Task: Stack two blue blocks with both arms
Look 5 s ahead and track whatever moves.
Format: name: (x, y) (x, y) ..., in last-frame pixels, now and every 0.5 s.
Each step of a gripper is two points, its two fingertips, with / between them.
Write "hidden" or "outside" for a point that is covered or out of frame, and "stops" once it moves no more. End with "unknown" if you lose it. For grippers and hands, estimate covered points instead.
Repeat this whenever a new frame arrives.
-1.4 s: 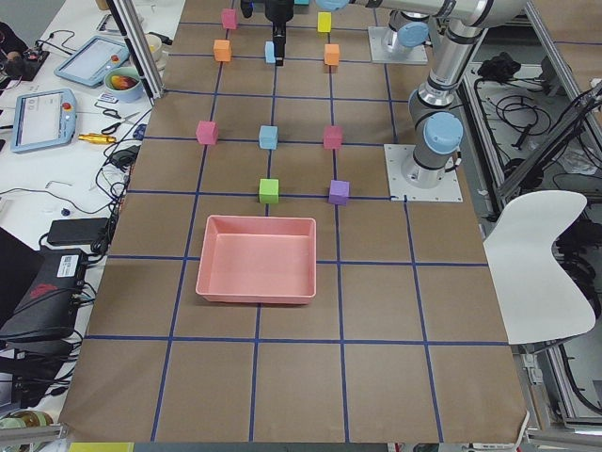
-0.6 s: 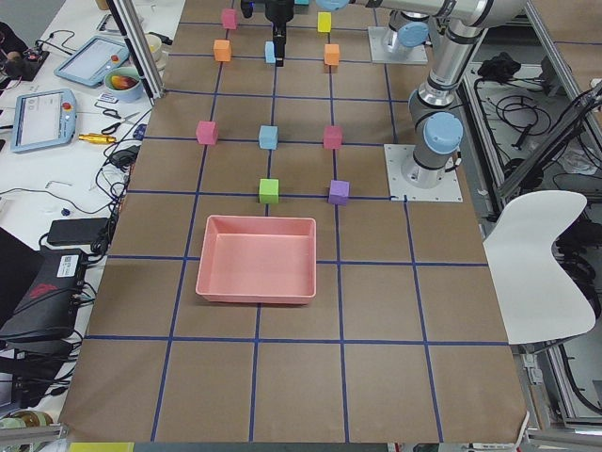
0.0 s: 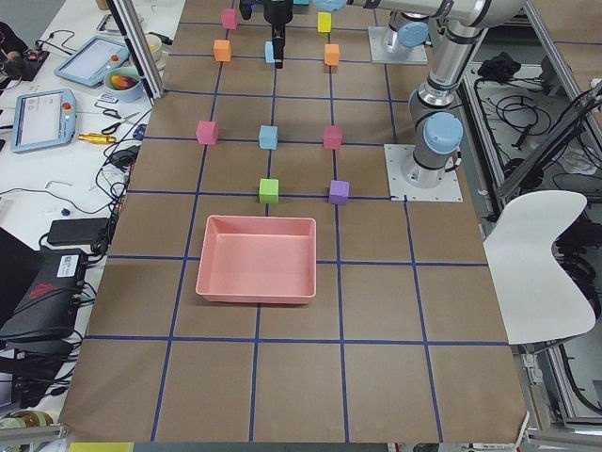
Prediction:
light blue block: (273, 52) (273, 52) (273, 52) (273, 52) (273, 52) (273, 52) (273, 52) (273, 52) (273, 52) (262, 56) (245, 62)
robot's right gripper: outside outside (285, 1)/outside (271, 28)/(273, 15) (273, 41)/(274, 28) (274, 49)/(276, 36) (274, 53)/(276, 40) (274, 56)/(275, 44) (272, 57)/(274, 46) (268, 53)/(270, 45) (247, 50)/(249, 42)

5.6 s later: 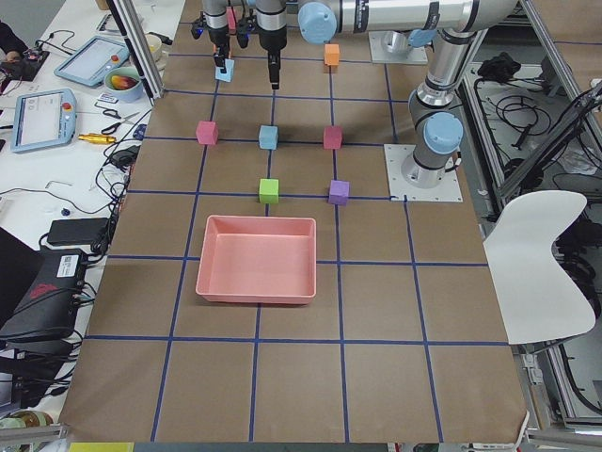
light blue block: (225, 70) (225, 77) (225, 85) stops
light blue block: (268, 137) (268, 137) (268, 137) (268, 137) (268, 137) (267, 136) (257, 128) (238, 109) (229, 95) (220, 81) (219, 77)
robot's left gripper: (276, 91)/(276, 71) (266, 121)/(267, 102) (261, 136)/(262, 118) (262, 140)/(264, 122) (268, 144)/(270, 127) (267, 145)/(269, 128) (258, 137)/(259, 127) (233, 111)/(234, 100) (212, 89)/(214, 79) (215, 84)/(216, 75) (219, 83)/(220, 74)
robot's right gripper: (224, 75)/(227, 67) (225, 87)/(227, 79) (225, 90)/(228, 83) (224, 92)/(227, 85) (223, 93)/(226, 84) (221, 84)/(226, 71) (229, 48)/(234, 35) (252, 13)/outside (279, 9)/outside (291, 7)/outside outside

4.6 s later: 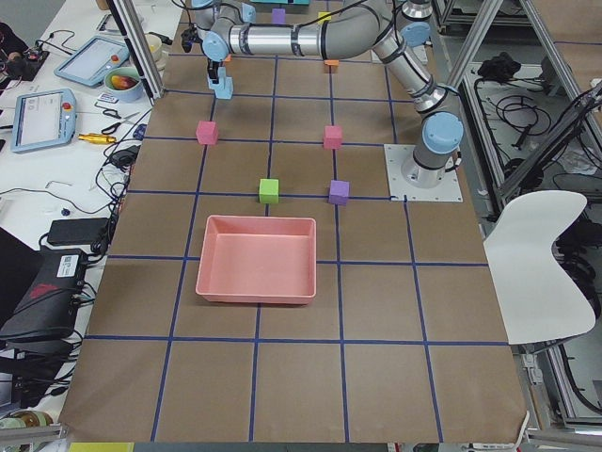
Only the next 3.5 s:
robot's left gripper: (216, 84)/(217, 75) (220, 82)/(221, 73) (221, 82)/(222, 73) (220, 81)/(222, 65) (214, 73)/(219, 57) (241, 65)/(245, 46) (284, 53)/(286, 33) (279, 67)/(281, 47)
robot's right gripper: (290, 4)/outside outside outside outside outside stops

